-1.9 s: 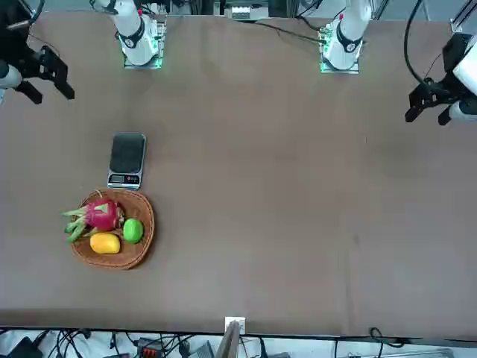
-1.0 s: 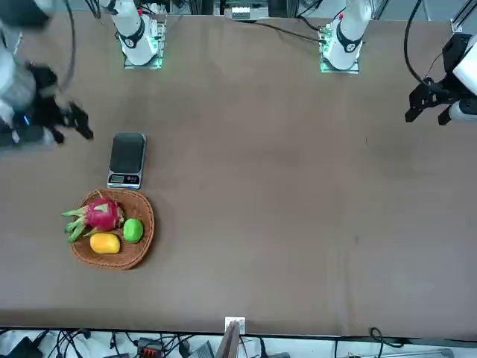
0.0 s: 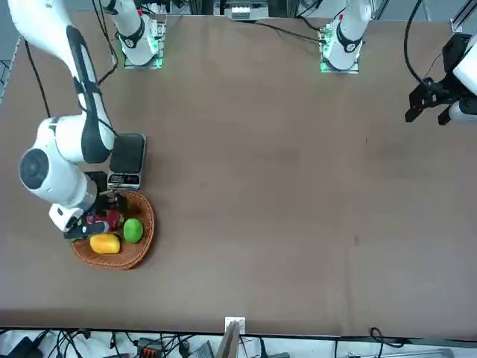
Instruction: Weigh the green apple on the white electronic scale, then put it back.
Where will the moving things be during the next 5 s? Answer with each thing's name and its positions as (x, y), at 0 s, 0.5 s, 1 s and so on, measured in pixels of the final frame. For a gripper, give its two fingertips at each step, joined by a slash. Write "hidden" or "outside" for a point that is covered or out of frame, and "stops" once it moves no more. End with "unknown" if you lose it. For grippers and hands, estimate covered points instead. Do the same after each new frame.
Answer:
green apple: (133, 230) (133, 230) (133, 230) (133, 231) (133, 231) (133, 232) (129, 225) (121, 194) (118, 162) (119, 154) (123, 153)
left gripper: (126, 211)/(101, 216) (137, 219)/(114, 224) (140, 223)/(119, 227) (142, 228)/(122, 231) (142, 229)/(123, 232) (142, 230)/(124, 233) (139, 222)/(120, 226) (131, 191)/(111, 195) (127, 159)/(108, 163) (128, 151)/(110, 154) (131, 151)/(114, 154)

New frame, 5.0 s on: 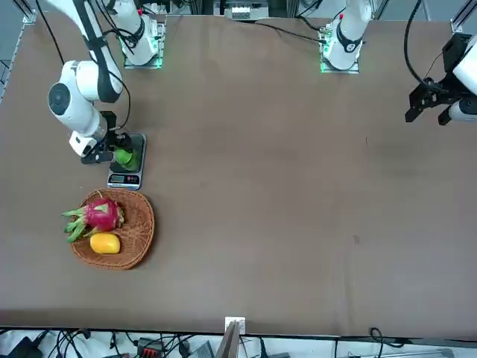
left gripper: (131, 151)/(114, 154) (131, 151)/(114, 154) (127, 153)/(108, 156) (115, 149)/(91, 152) (96, 139)/(69, 144) (85, 118)/(56, 122) (83, 112)/(54, 116) (95, 124)/(68, 128) (111, 138)/(87, 142) (124, 148)/(103, 151) (128, 148)/(108, 152)

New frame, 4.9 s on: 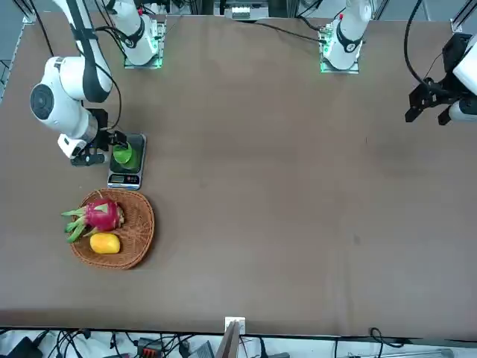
green apple: (122, 151) (122, 151) (122, 152) (122, 154) (120, 155) (113, 164) (112, 187) (120, 211) (130, 227) (134, 230) (133, 233)
left gripper: (127, 148)/(107, 151) (130, 150)/(111, 154) (131, 151)/(113, 155) (131, 153)/(113, 156) (130, 155)/(111, 158) (123, 164)/(103, 166) (122, 185)/(102, 188) (131, 209)/(111, 213) (140, 225)/(121, 228) (143, 228)/(125, 232) (144, 230)/(124, 234)

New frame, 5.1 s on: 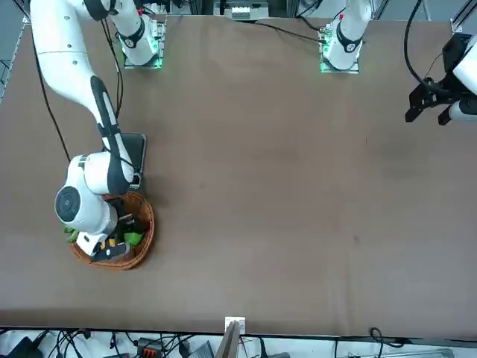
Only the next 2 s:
left gripper: (144, 231)/(123, 235) (127, 230)/(101, 236) (107, 185)/(78, 190) (90, 143)/(59, 147) (81, 112)/(49, 115)

